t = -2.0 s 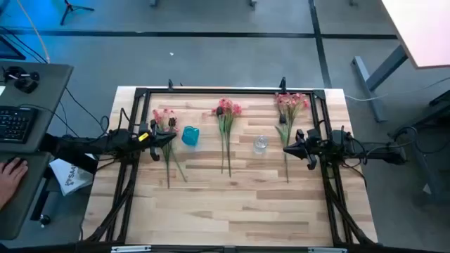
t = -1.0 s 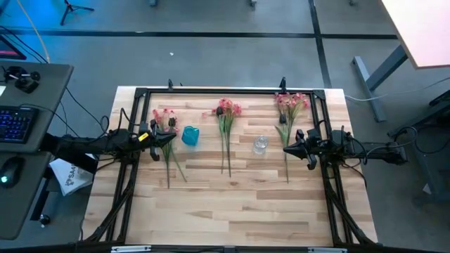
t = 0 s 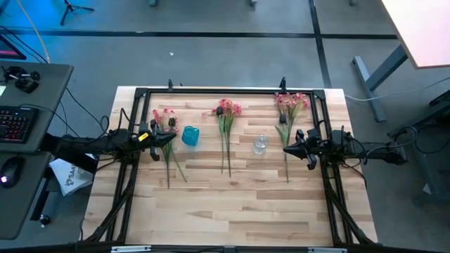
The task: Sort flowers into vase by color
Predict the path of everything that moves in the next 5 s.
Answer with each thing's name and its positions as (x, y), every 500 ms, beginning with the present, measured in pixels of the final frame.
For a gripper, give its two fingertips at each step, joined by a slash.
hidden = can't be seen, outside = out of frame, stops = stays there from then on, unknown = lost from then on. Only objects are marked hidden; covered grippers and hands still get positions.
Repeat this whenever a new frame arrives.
black tulip: (285, 144) (285, 144) (285, 144) (285, 144) (285, 144) (285, 144) (285, 144) (280, 129) (272, 106) (270, 103) (269, 105)
robot's right gripper: (283, 150)/(283, 150) (283, 150)/(283, 150) (284, 148)/(284, 148) (292, 122)/(292, 122) (284, 136)/(288, 135) (282, 141)/(288, 140) (281, 141)/(287, 139) (282, 132)/(283, 132) (265, 104)/(265, 104) stops

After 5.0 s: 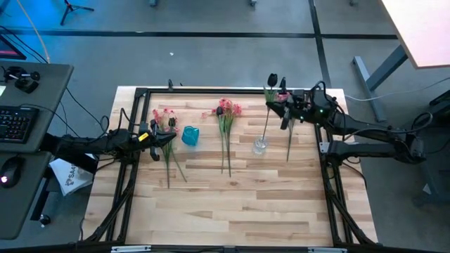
black tulip: (269, 105) (267, 114) (266, 118) stops
black tulip: (221, 136) (221, 136) (221, 136) (221, 136) (221, 136) (221, 136) (221, 136) (221, 136) (221, 136) (221, 136) (208, 125)
robot's right gripper: (266, 103)/(266, 103) (264, 111)/(266, 107) (276, 118)/(280, 109) (284, 158)/(286, 151) (249, 195)/(253, 189) (214, 169)/(225, 164) (215, 144)/(226, 141) (214, 140)/(222, 138) (218, 137)/(224, 135) (218, 139)/(224, 138) (210, 124)/(210, 124)

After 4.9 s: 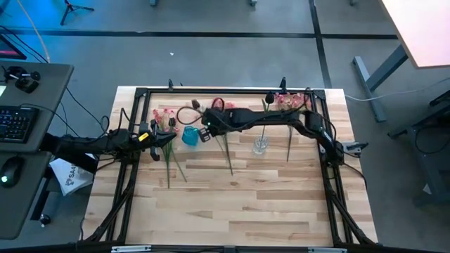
black tulip: (208, 124) (210, 128) (242, 131) (257, 123) (257, 117) (257, 116) (257, 114) (256, 119) (251, 124) stops
robot's left gripper: (176, 135)/(176, 135) (176, 135)/(176, 135) (176, 135)/(176, 135) (176, 135)/(176, 135) (176, 135)/(176, 135) (176, 135)/(176, 135) (176, 135)/(176, 135) (176, 135)/(176, 135) (176, 135)/(176, 135) (175, 133)/(175, 133) (155, 123)/(155, 123)
robot's right gripper: (211, 129)/(211, 129) (216, 130)/(216, 130) (249, 144)/(249, 144) (256, 126)/(256, 126) (258, 116)/(258, 116) (256, 118)/(256, 118) (256, 117)/(256, 117) (257, 118)/(261, 113) (265, 127)/(268, 118) (251, 164)/(247, 155) (227, 153)/(227, 141)

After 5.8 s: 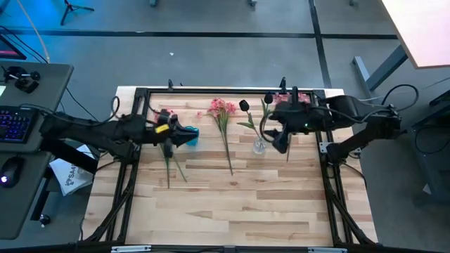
black tulip: (174, 148) (174, 148) (174, 148) (174, 148) (173, 148) (172, 150) (173, 137) (186, 113) (206, 109) (220, 108) (225, 110)
robot's left gripper: (199, 134)/(199, 135) (180, 158)/(185, 160) (171, 158)/(178, 158) (173, 157)/(179, 157) (173, 156)/(174, 156) (168, 158)/(168, 158) (165, 145)/(165, 145) (183, 129)/(183, 129) (200, 125)/(200, 125) (218, 125)/(218, 125) (220, 127)/(220, 127)
robot's right gripper: (264, 132)/(269, 119) (284, 129)/(291, 119) (278, 128)/(285, 119) (271, 128)/(278, 120) (269, 126)/(276, 118) (268, 125)/(276, 117) (268, 124)/(276, 116) (256, 123)/(258, 114) (228, 126)/(228, 116) (218, 124)/(218, 113) (217, 118)/(219, 107)

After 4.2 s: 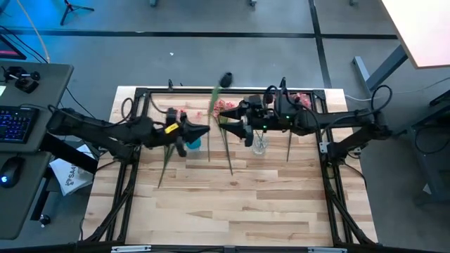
black tulip: (214, 110) (223, 108) (226, 112) (229, 110) (253, 124) (272, 121) (277, 117) (279, 114) (277, 115) stops
robot's left gripper: (210, 127)/(210, 127) (218, 124)/(218, 124) (221, 126)/(221, 126) (220, 124)/(220, 124) (188, 118)/(191, 122) (192, 122)/(194, 126) stops
robot's right gripper: (219, 125)/(220, 115) (217, 121)/(218, 110) (218, 115)/(219, 106) (219, 108)/(219, 108) (248, 123)/(248, 123) (265, 122)/(265, 122) (268, 112)/(268, 112) stops

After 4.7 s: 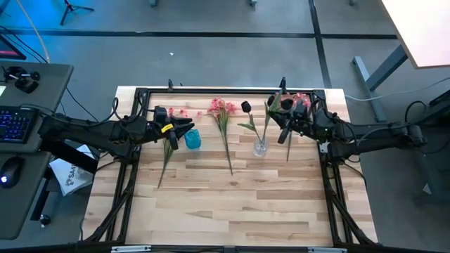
black tulip: (274, 115) (274, 116) (275, 116) (274, 117) (273, 118) (271, 119) (271, 125) stops
robot's left gripper: (192, 120)/(194, 123) (192, 120)/(194, 124) (192, 120)/(194, 124) (192, 119)/(194, 122) (192, 119)/(194, 122) (192, 119)/(194, 123) (192, 119)/(194, 123) (189, 115)/(191, 120) (172, 140)/(175, 143) (162, 155)/(166, 156) (166, 158)/(170, 160)
robot's right gripper: (268, 112)/(268, 112) (269, 113)/(269, 113) (268, 117)/(268, 117) (270, 114)/(270, 114) (268, 115)/(268, 115) (265, 117)/(265, 117) (263, 128)/(266, 121) (278, 132)/(283, 120) (297, 132)/(304, 121) (297, 128)/(304, 118) (297, 127)/(305, 117)

